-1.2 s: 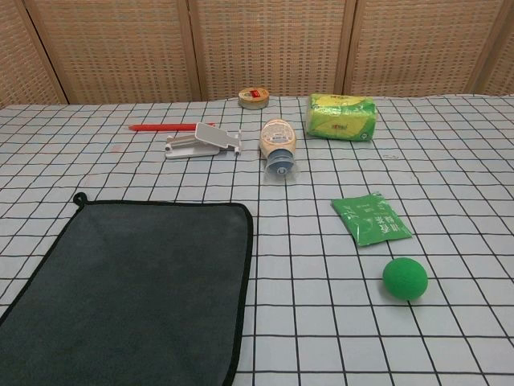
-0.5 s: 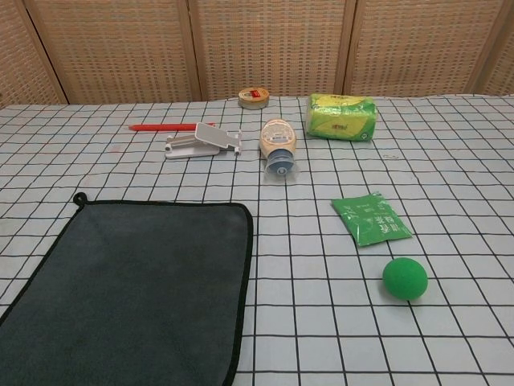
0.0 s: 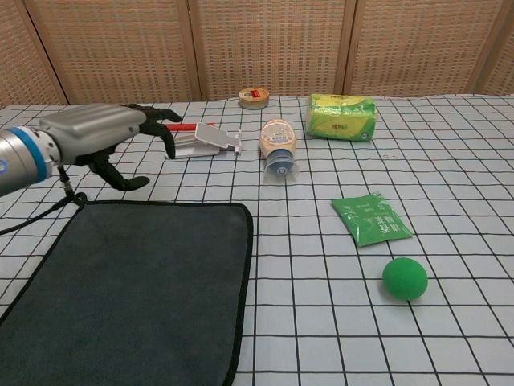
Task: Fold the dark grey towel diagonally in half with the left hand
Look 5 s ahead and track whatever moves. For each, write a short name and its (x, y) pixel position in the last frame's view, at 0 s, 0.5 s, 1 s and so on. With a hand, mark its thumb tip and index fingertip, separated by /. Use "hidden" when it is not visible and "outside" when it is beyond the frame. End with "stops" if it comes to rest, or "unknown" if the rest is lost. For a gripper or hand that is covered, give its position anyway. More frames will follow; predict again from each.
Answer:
dark grey towel with yellow underside: (130, 294) (130, 294) (130, 294) (130, 294) (130, 294) (130, 294) (129, 295) (124, 298) (116, 303) (107, 309) (95, 315)
left robot hand: (148, 180)/(172, 158) (213, 205)/(230, 190) (240, 213)/(258, 199) (240, 216)/(254, 205) (236, 217)/(244, 209) (231, 216)/(236, 209) (216, 218)/(221, 211) (165, 243)/(170, 236) (105, 286)/(111, 278) (47, 323)/(54, 314) (11, 347)/(15, 338)

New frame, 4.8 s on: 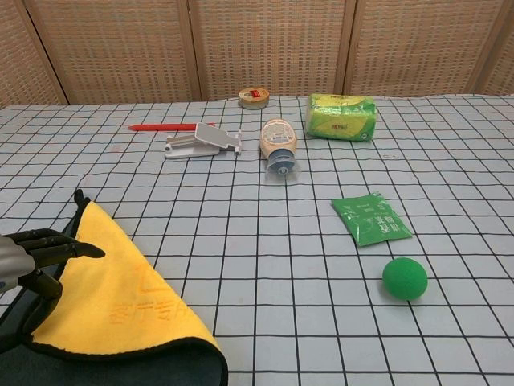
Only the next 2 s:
dark grey towel with yellow underside: (99, 314) (89, 318) (83, 320) (78, 322) (76, 323)
left robot hand: (18, 340)/(26, 331) (0, 358)/(0, 347) (0, 367)/(0, 355) (0, 378)/(0, 366) (0, 384)/(0, 372)

